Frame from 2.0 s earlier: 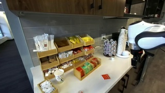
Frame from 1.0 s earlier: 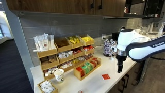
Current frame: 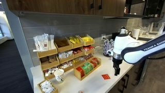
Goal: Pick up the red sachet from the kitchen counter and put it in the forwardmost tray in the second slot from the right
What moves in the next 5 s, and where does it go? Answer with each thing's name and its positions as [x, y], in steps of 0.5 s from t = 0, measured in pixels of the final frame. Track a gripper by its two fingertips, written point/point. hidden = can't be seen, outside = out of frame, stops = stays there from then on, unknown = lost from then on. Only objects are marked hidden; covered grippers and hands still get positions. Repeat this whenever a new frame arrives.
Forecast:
red sachet: [106, 77] [106, 77] [106, 77] [106, 77] [106, 77] [106, 77] [105, 76] [105, 75] [105, 74] stops
gripper: [114, 68]/[116, 75] [111, 68]/[113, 76] [108, 71]/[111, 78] [106, 72]/[109, 79] [107, 71]/[109, 78] [106, 73]/[108, 79] [106, 75]/[107, 77] [106, 75]/[107, 76] [105, 72]/[106, 74] [105, 69]/[105, 75] [105, 69]/[105, 75]

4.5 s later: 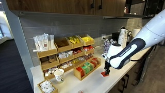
red sachet: [105, 74] [104, 74] [104, 73] [103, 73] [103, 75] [103, 75] [103, 75] [103, 75] [103, 75] [102, 73] [100, 72]
gripper: [105, 69]/[105, 75] [105, 69]/[105, 75] [104, 70]/[105, 74] [104, 72]/[104, 72] [103, 74]/[103, 74] [104, 72]/[103, 75] [105, 71]/[104, 76] [105, 72]/[103, 76] [104, 72]/[103, 76] [103, 73]/[103, 74] [101, 71]/[101, 71]

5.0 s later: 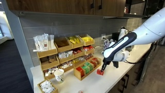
red sachet: [100, 72] [101, 69] [100, 68] [99, 66] [98, 64] [96, 62] [94, 62] [93, 61] stops
gripper: [101, 71]/[101, 71] [102, 68]/[102, 68] [102, 67]/[102, 67] [100, 64]/[100, 64] [100, 62]/[100, 62] [98, 62]/[98, 62] [97, 61]/[97, 61] [94, 61]/[94, 62] [96, 61]/[96, 61] [94, 61]/[94, 62] [96, 59]/[93, 63]

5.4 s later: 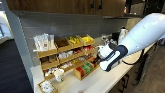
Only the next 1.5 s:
gripper: [97, 58]/[93, 62] [97, 59]/[94, 65] [102, 62]/[100, 68] [103, 61]/[101, 66]

